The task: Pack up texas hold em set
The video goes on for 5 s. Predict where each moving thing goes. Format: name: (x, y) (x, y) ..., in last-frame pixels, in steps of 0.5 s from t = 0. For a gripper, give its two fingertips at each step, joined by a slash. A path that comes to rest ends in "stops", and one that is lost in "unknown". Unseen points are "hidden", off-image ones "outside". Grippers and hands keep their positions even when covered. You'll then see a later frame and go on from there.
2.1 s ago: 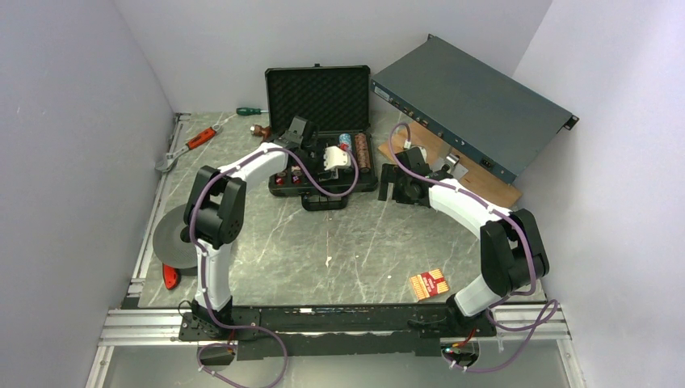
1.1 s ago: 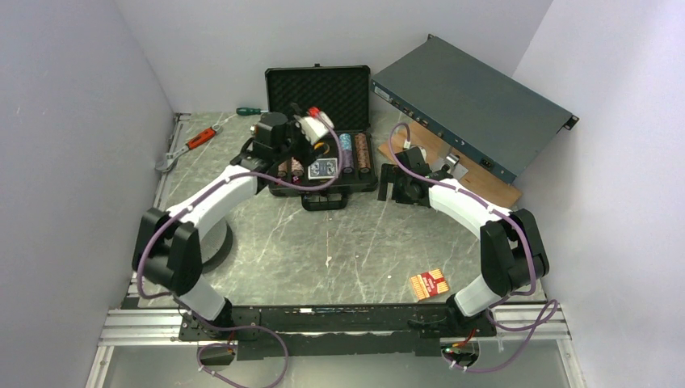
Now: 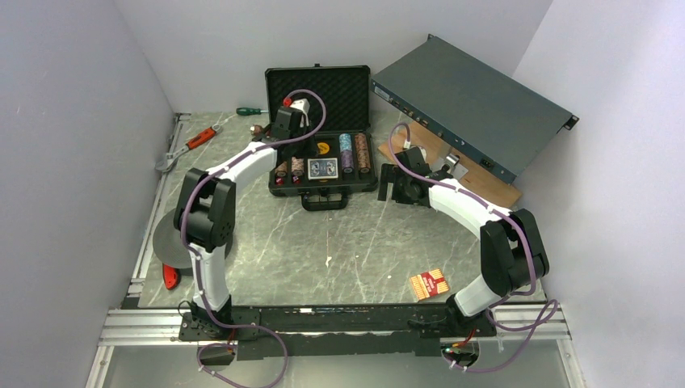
robot's left gripper: (316, 151)/(319, 151) (321, 154)/(323, 154) (322, 156)/(323, 156) (322, 157)/(323, 157) (321, 158)/(322, 158) (321, 160)/(322, 160) (321, 162)/(322, 162) (321, 168)/(321, 168) (307, 176)/(307, 176) (270, 183)/(281, 186) (255, 196)/(277, 204)
robot's right gripper: (382, 196)/(411, 200) (382, 196)/(411, 200) (382, 196)/(411, 200) (382, 196)/(411, 200) (382, 197)/(411, 200) (382, 197)/(411, 200) (382, 196)/(411, 200) (382, 196)/(411, 200) (380, 194)/(409, 197) (379, 195)/(407, 197) (389, 215)/(420, 223)

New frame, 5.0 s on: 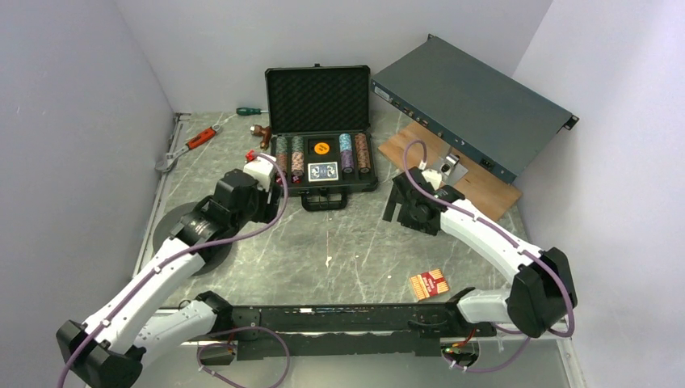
red and yellow card box: (429, 284) (429, 284) (429, 284) (429, 284) (430, 283) (399, 251) (387, 247) (377, 245) stops
robot's right gripper: (391, 218)/(421, 228) (413, 252)/(439, 273) (419, 262)/(439, 290) (418, 270)/(438, 297) (423, 274)/(437, 293) (389, 246)/(409, 253) (356, 252)/(383, 242) (360, 244)/(389, 234) (363, 244)/(391, 235) stops

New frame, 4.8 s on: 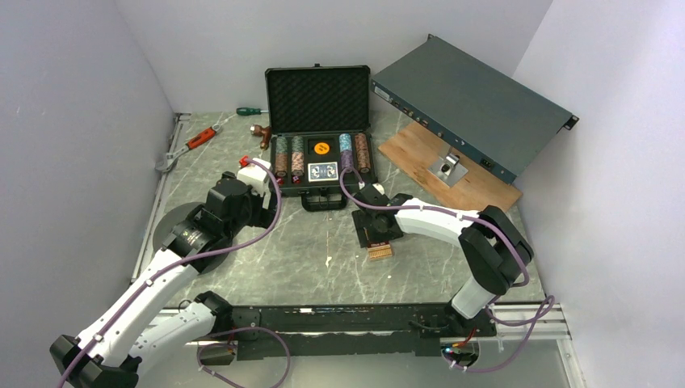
red and yellow card box: (379, 243) (372, 238) (368, 234) (367, 234) (365, 229) (356, 211) (340, 178) (327, 160) (320, 155) (316, 150) (317, 146)
robot's left gripper: (245, 195)/(275, 206) (245, 195)/(275, 206) (246, 196)/(276, 207) (247, 196)/(277, 207) (245, 195)/(275, 206) (244, 194)/(274, 205) (236, 192)/(267, 202) (231, 191)/(263, 200) stops
robot's right gripper: (366, 244)/(388, 238) (365, 242)/(385, 237) (355, 233)/(377, 230) (355, 234)/(377, 231) (354, 231)/(374, 228) (344, 209)/(366, 208) (329, 169)/(351, 172) (321, 150)/(339, 162) (315, 137)/(327, 155) (315, 135)/(323, 154) (316, 131)/(322, 150)

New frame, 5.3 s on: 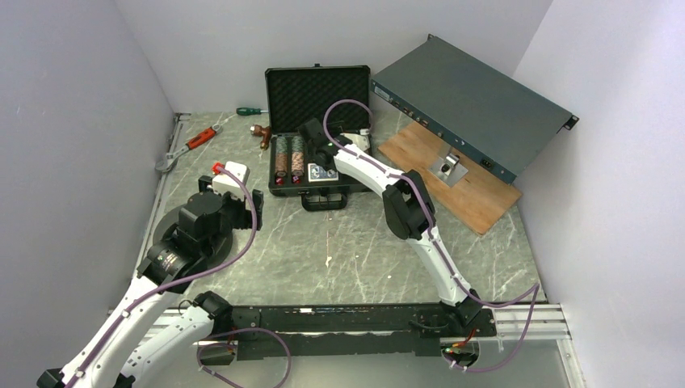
robot's left gripper: (230, 192)/(262, 201) (231, 192)/(262, 201) (231, 192)/(262, 201) (231, 192)/(262, 201) (231, 192)/(263, 201) (232, 192)/(264, 201) (244, 193)/(275, 204) (267, 166)/(294, 167) (293, 137)/(312, 135) (308, 129)/(317, 126) (319, 116)/(324, 114)
robot's right gripper: (322, 131)/(327, 149) (323, 133)/(327, 151) (320, 133)/(324, 152) (321, 134)/(324, 152) (322, 130)/(328, 157) (329, 136)/(340, 163) (355, 174)/(380, 192) (360, 217)/(387, 223) (373, 222)/(400, 225) (376, 227)/(403, 230) (377, 231)/(404, 233)

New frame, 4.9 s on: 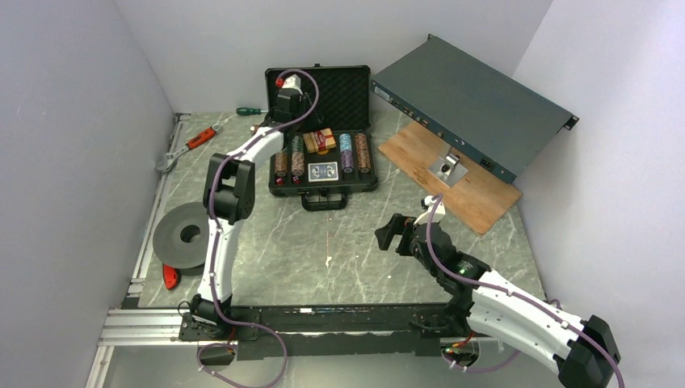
robot's left gripper: (317, 119)/(323, 117) (319, 124)/(325, 123) (324, 128)/(329, 128) (327, 131)/(331, 131) (328, 133)/(335, 133) (321, 130)/(332, 131) (314, 145)/(322, 145) (316, 148)/(323, 149) (319, 146)/(326, 147) (327, 142)/(332, 142) (331, 142)/(331, 142)

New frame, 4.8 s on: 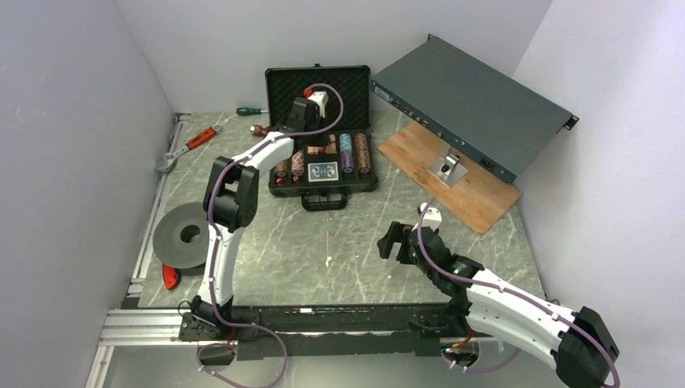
robot's left gripper: (330, 142)/(331, 142) (332, 143)/(332, 143) (334, 151)/(334, 151) (324, 161)/(332, 162) (286, 147)/(305, 148) (249, 169)/(274, 168) (229, 203)/(256, 206) stops
robot's right gripper: (379, 242)/(406, 245) (379, 242)/(406, 245) (378, 243)/(405, 246) (378, 243)/(404, 246) (379, 237)/(406, 240) (371, 211)/(396, 221) (364, 181)/(383, 197) (364, 177)/(380, 191) (367, 179)/(377, 188) stops

